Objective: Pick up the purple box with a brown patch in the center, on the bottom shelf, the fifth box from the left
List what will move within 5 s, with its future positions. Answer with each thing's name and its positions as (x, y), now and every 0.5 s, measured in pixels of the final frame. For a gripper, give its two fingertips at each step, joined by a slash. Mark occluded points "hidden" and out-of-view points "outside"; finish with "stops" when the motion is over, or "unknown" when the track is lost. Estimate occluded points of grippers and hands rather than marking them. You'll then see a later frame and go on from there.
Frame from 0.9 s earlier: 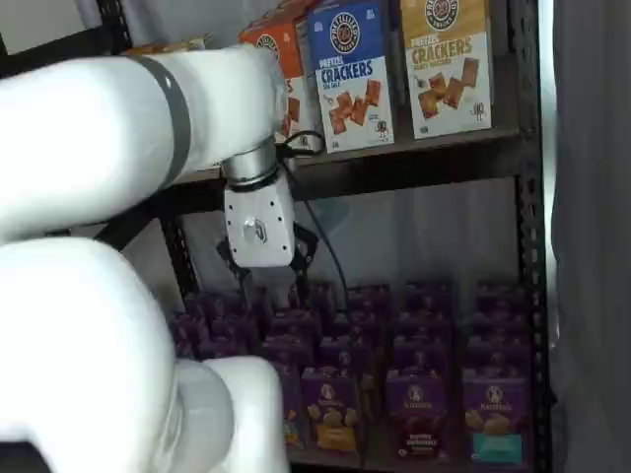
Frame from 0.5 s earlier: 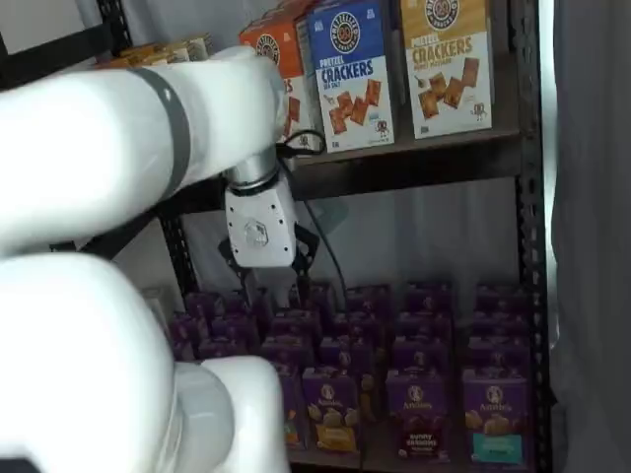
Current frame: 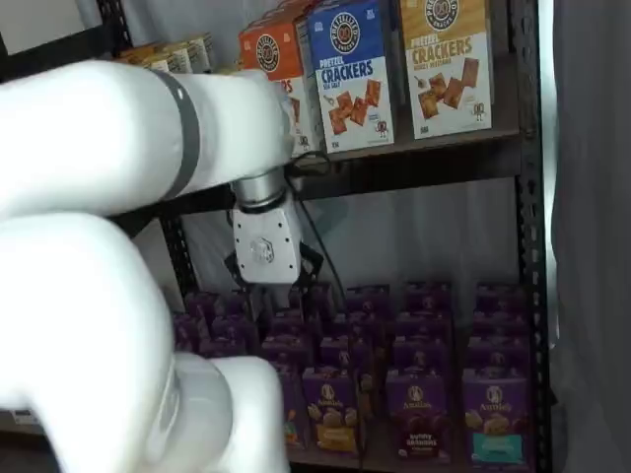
gripper: (259, 310)/(306, 312) (268, 324)/(314, 325) (272, 333)/(318, 336) (283, 344)/(327, 344) (292, 351)/(335, 350) (302, 355)/(345, 352) (306, 359)/(348, 358) (313, 365)/(355, 364) (319, 370)/(360, 369) (325, 376)/(365, 376) (331, 379)/(371, 379)

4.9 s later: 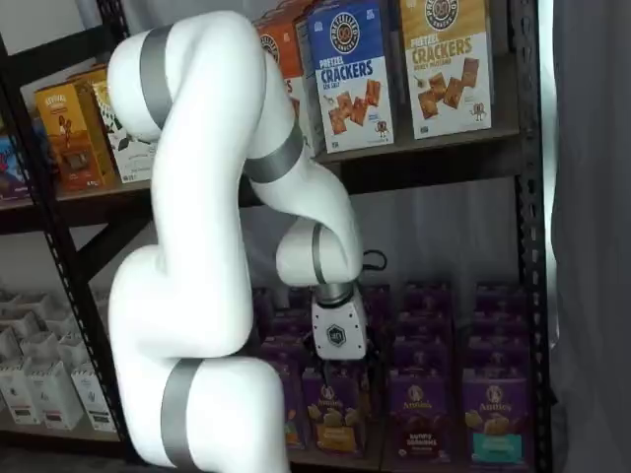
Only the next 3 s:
gripper: (330, 379)/(370, 379) (338, 379)/(377, 378) (346, 382)/(385, 381) (355, 383)/(393, 383) (364, 382)/(401, 381) (372, 378)/(409, 376) (380, 375)/(416, 372)

